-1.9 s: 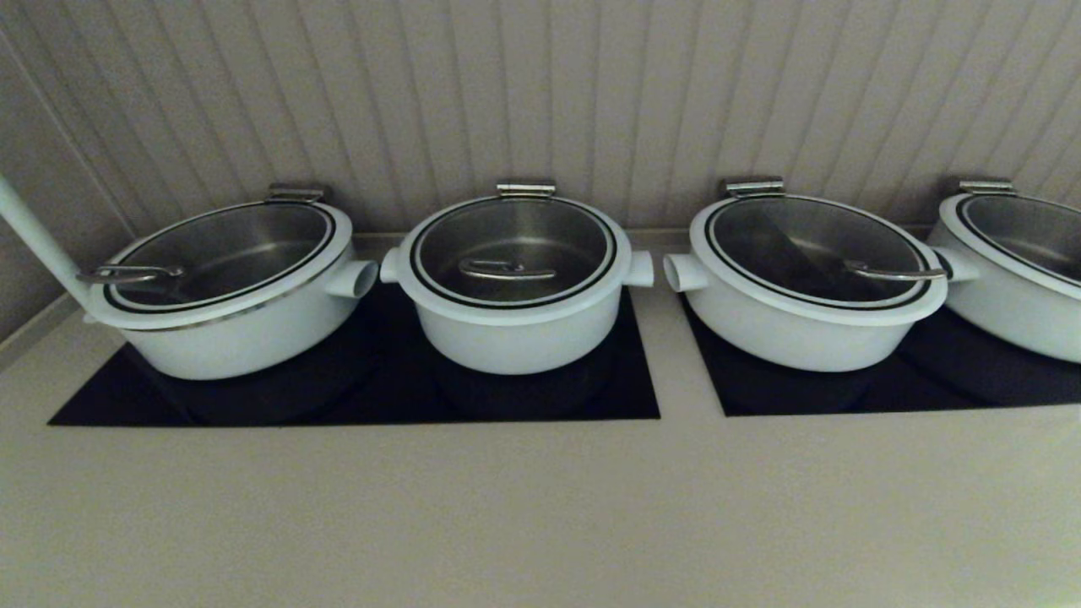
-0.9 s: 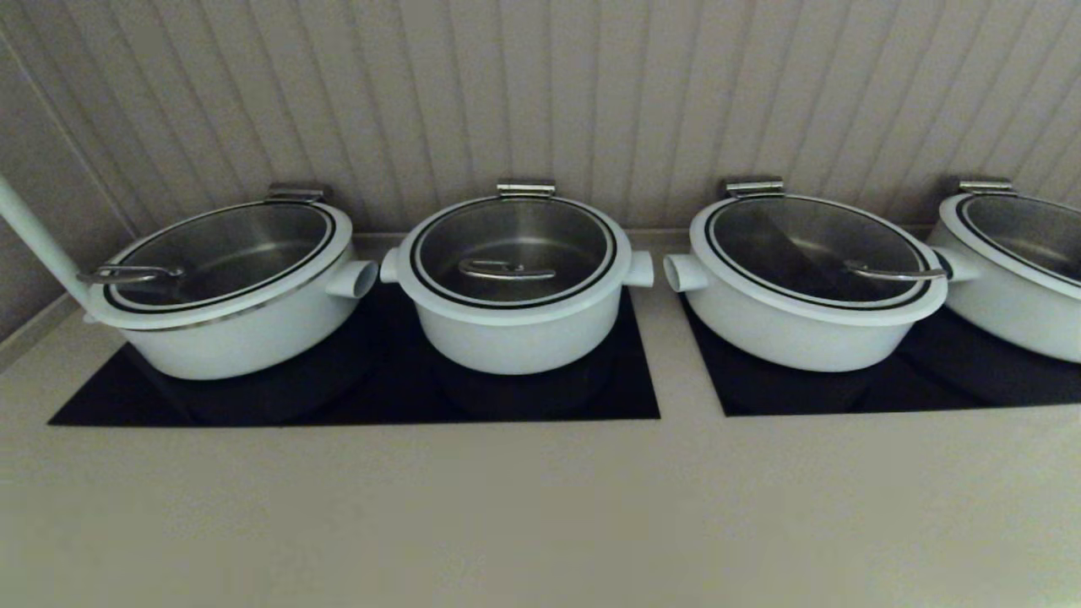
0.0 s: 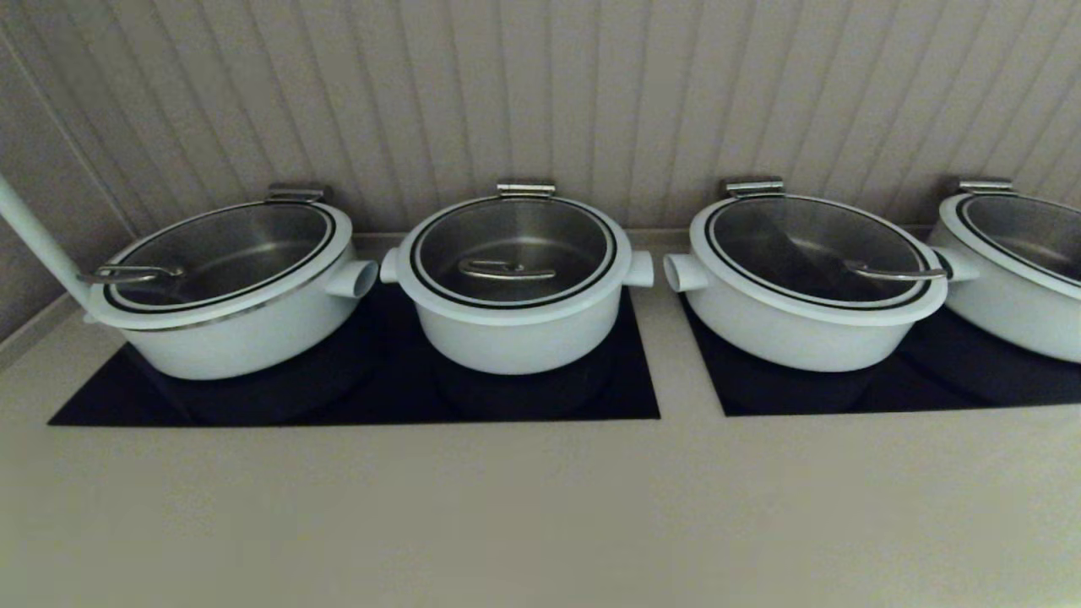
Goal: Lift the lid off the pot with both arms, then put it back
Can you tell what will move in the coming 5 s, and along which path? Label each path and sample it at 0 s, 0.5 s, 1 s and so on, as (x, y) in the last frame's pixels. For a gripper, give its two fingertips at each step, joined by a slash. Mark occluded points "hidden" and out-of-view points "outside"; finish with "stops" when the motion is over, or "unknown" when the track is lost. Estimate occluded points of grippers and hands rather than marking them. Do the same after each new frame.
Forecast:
robot's left gripper: outside outside outside outside (44, 552)/(47, 558) (188, 423)/(189, 427) (352, 353)/(353, 356) (400, 360)/(402, 362) (439, 343)/(440, 346) (466, 340)/(468, 342) (484, 330)/(486, 332)

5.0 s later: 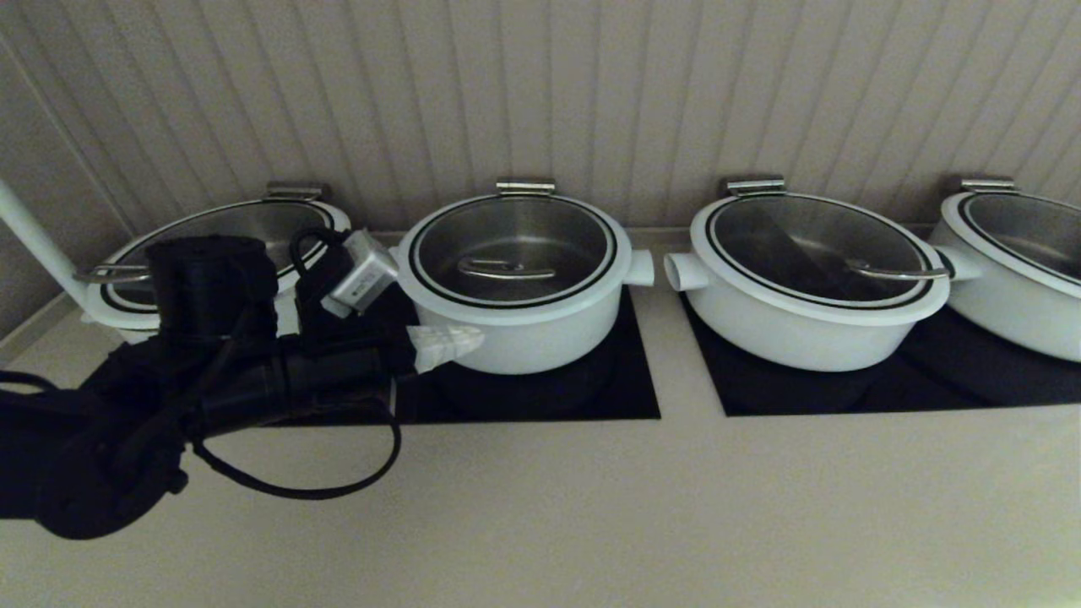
robot's left gripper: (484, 330)/(486, 332) (508, 320)/(509, 322) (516, 324)/(518, 325) (518, 314)/(519, 316) (519, 287)/(520, 289) (511, 282)/(513, 284) (515, 273)/(516, 274) (506, 260)/(508, 261) (505, 243)/(506, 245) (505, 236)/(506, 237) (504, 226)/(505, 228)

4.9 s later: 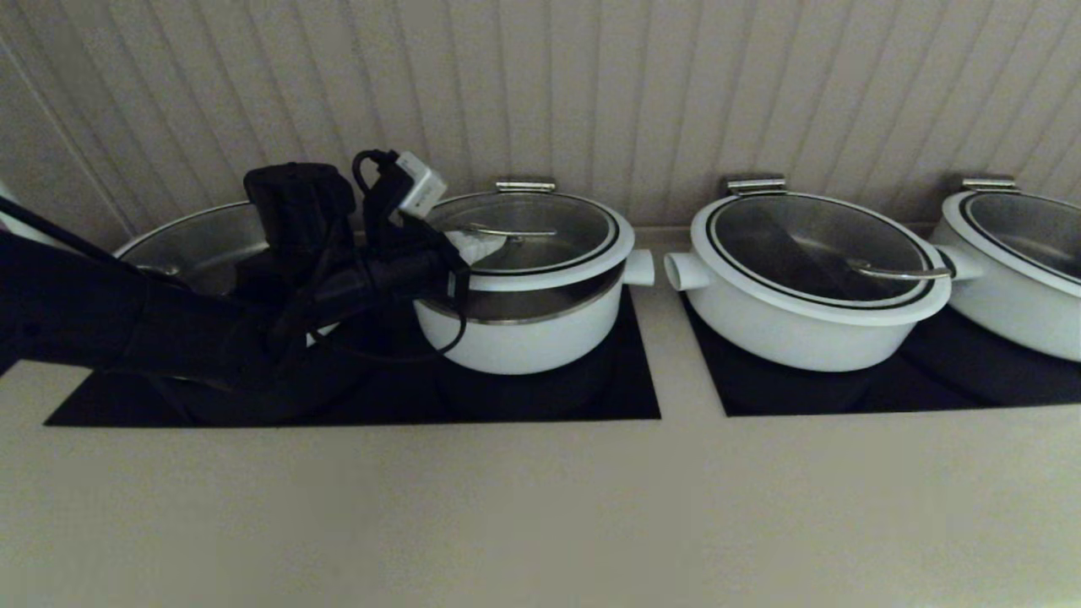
robot's left gripper: (504, 227)/(506, 229) (504, 225)/(506, 226) (504, 225)/(506, 226) (505, 225)/(506, 227) (506, 226)/(508, 227) (506, 210)/(508, 211) (504, 202)/(506, 203) (503, 203)/(505, 204) (497, 208)/(499, 209) (482, 212)/(484, 213) (452, 214)/(453, 215)
robot's right gripper: outside (964, 449)/(966, 445) (795, 417)/(795, 413) (674, 356)/(675, 353) (623, 327)/(624, 324) (572, 316)/(573, 314) (566, 306)/(568, 303) (566, 284)/(568, 282) (565, 276)/(567, 274) stops

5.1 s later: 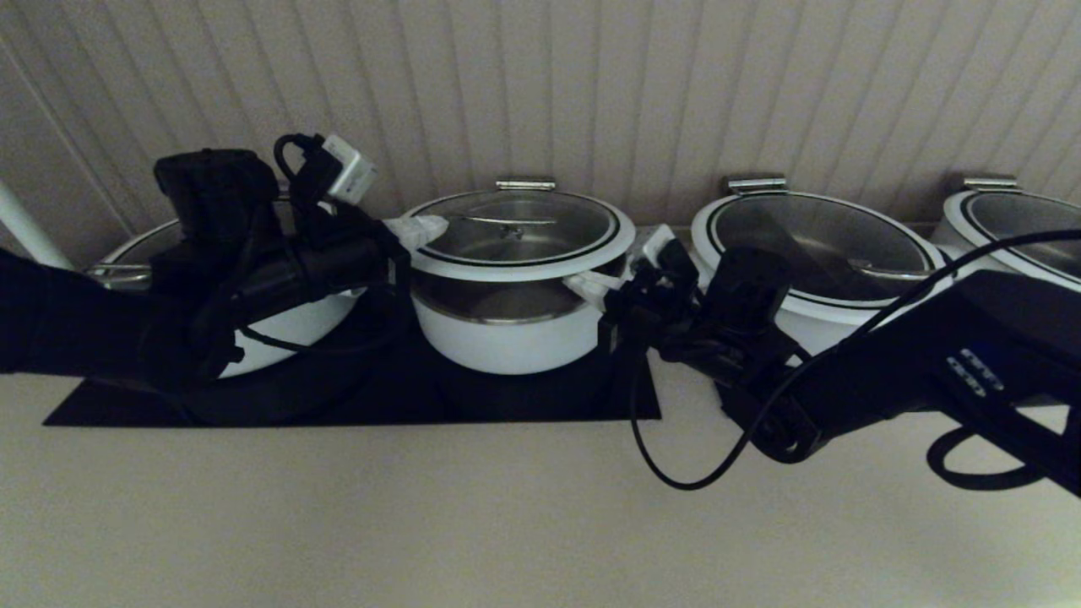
robot's left gripper: (444, 215)/(446, 217) (414, 210)/(416, 211) (388, 204)/(390, 205) (370, 237)/(372, 238) (349, 266)/(352, 268) (353, 297)/(354, 298) (389, 316)/(391, 317) (414, 307)/(416, 308) (435, 279)/(436, 280) (444, 274)/(446, 275) (445, 261)/(447, 262)

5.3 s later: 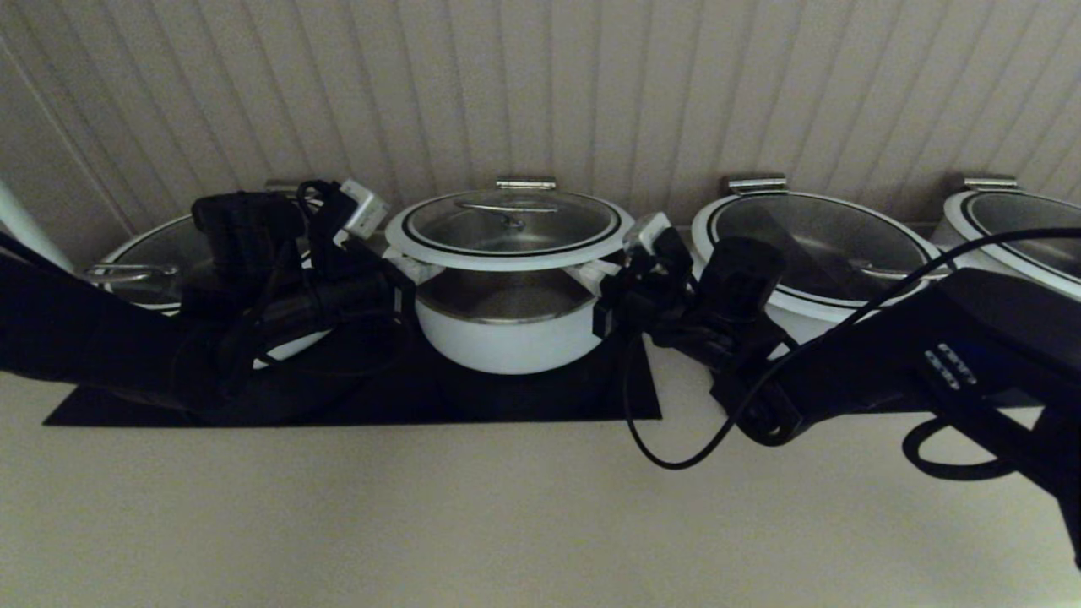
robot's left gripper: (446, 255)/(448, 256) (446, 255)/(448, 256) (446, 254)/(447, 255) (445, 252)/(446, 253) (442, 248)/(444, 249) (439, 241)/(441, 242) (437, 240)/(439, 241) (439, 237)/(441, 238) (440, 233)/(442, 234) stops
robot's right gripper: (559, 253)/(561, 252) (564, 269)/(566, 267) (578, 289)/(580, 287) (621, 293)/(623, 291) (752, 310)/(755, 308) (908, 400)/(911, 398) (960, 546)/(963, 543) outside outside outside outside

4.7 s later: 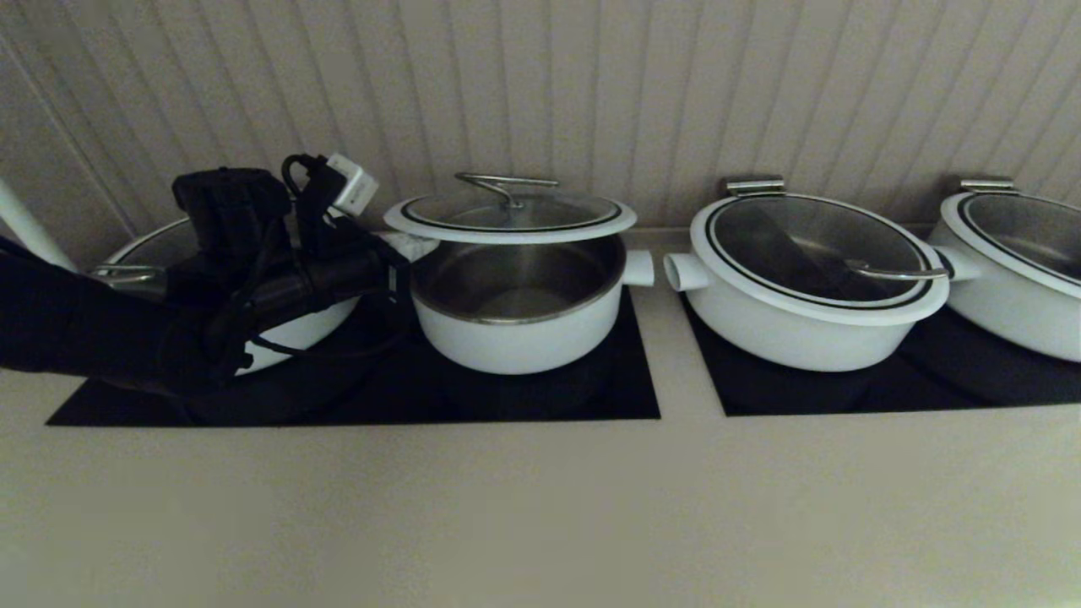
glass pot lid with white rim and metal handle: (510, 213) (510, 211) (510, 211) (510, 206) (510, 198) (510, 185) (510, 179) (512, 174) (512, 164) (513, 153) (516, 141)
robot's left gripper: (439, 229)/(441, 230) (437, 226)/(439, 228) (437, 227)/(439, 228) (435, 221)/(437, 222) (431, 209)/(433, 210) (426, 188)/(429, 189) (429, 175)/(431, 176) (440, 169)/(442, 170) (436, 151)/(438, 152) (428, 123)/(430, 124) (428, 109)/(431, 110)

